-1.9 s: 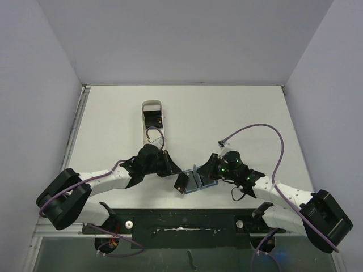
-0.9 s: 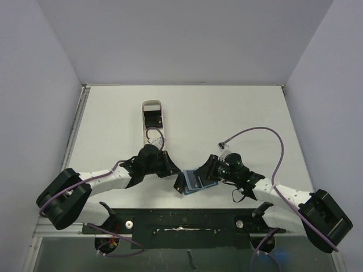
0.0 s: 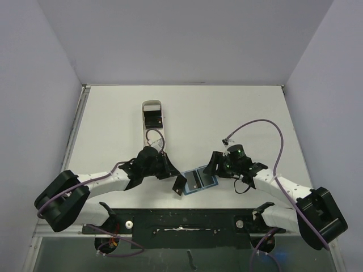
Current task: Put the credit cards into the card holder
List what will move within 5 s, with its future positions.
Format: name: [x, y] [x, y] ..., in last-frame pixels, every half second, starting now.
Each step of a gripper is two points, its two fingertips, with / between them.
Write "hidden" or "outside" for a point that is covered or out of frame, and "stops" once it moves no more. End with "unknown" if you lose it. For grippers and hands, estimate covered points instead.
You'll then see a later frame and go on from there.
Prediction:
black credit card: [180, 185] [179, 185] [178, 185] [178, 185] [176, 181] [174, 177] [178, 179] [185, 183] [187, 184] [189, 182] [190, 180]
robot's left gripper: [180, 173]/[180, 173] [178, 173]/[178, 173] [177, 174]/[177, 174] [177, 174]/[177, 174] [176, 173]/[176, 173] [173, 164]/[173, 164] [177, 166]/[177, 166] [185, 171]/[185, 171] [188, 172]/[188, 172] [188, 171]/[188, 171] [188, 169]/[188, 169]
robot's right gripper: [205, 171]/[213, 172] [203, 172]/[210, 173] [201, 171]/[207, 173] [196, 171]/[201, 173] [189, 174]/[193, 175] [188, 168]/[194, 169] [192, 171]/[198, 172] [205, 169]/[213, 170] [208, 180]/[212, 180] [209, 177]/[213, 177] [206, 175]/[208, 175]

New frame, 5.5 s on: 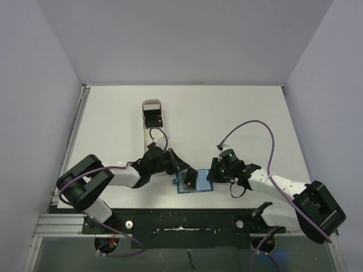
black credit card: [191, 178] [190, 178] [188, 180] [187, 185] [188, 184] stops
robot's left gripper: [190, 166]/[190, 166] [189, 167]/[189, 167] [185, 165]/[185, 165] [183, 174]/[183, 174] [185, 173]/[185, 173] [186, 173]/[186, 173] [188, 169]/[188, 169] [186, 171]/[186, 171] stops

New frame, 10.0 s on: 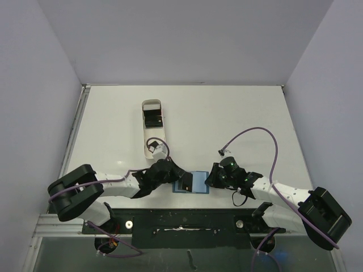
robot's left gripper: [184, 171]/[184, 171] [184, 172]/[184, 172] [184, 172]/[184, 172] [185, 170]/[185, 170] [186, 171]/[186, 171] [186, 171]/[186, 171] [187, 172]/[187, 172] [185, 171]/[190, 170] [185, 178]/[191, 178] [183, 182]/[190, 183] [187, 181]/[191, 181]

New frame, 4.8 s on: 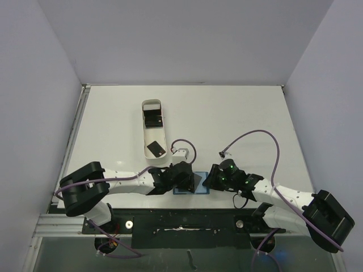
robot's left gripper: [187, 181]/[193, 181] [181, 182]/[187, 182] [179, 183]/[185, 182] [181, 183]/[185, 182] [180, 181]/[185, 180] [186, 182]/[187, 182] [186, 183]/[186, 183] [185, 181]/[185, 181] [185, 179]/[185, 179] [184, 179]/[184, 179] [182, 178]/[182, 178]
robot's right gripper: [203, 184]/[206, 184] [203, 186]/[205, 186] [198, 179]/[201, 180] [195, 181]/[197, 181] [195, 181]/[197, 182] [195, 181]/[197, 182] [196, 182]/[198, 182] [204, 180]/[208, 181] [206, 184]/[208, 185] [205, 186]/[207, 186] [203, 187]/[205, 187]

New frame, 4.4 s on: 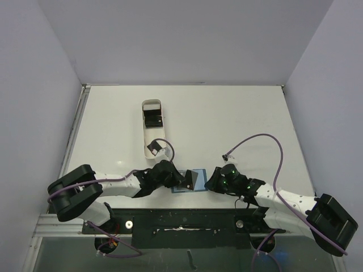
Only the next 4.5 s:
robot's left gripper: [184, 179]/[184, 179] [182, 178]/[182, 178] [179, 179]/[179, 179] [179, 180]/[179, 180] [184, 180]/[187, 179] [184, 178]/[189, 176] [187, 178]/[191, 178] [193, 178]/[197, 177] [180, 156]/[191, 156] [150, 115]/[159, 117]
robot's right gripper: [205, 185]/[207, 186] [204, 187]/[205, 187] [202, 187]/[203, 188] [201, 188]/[202, 188] [201, 188]/[203, 188] [204, 185]/[206, 186] [203, 184]/[205, 185] [204, 183]/[205, 183] [206, 177]/[213, 177] [206, 170]/[214, 170]

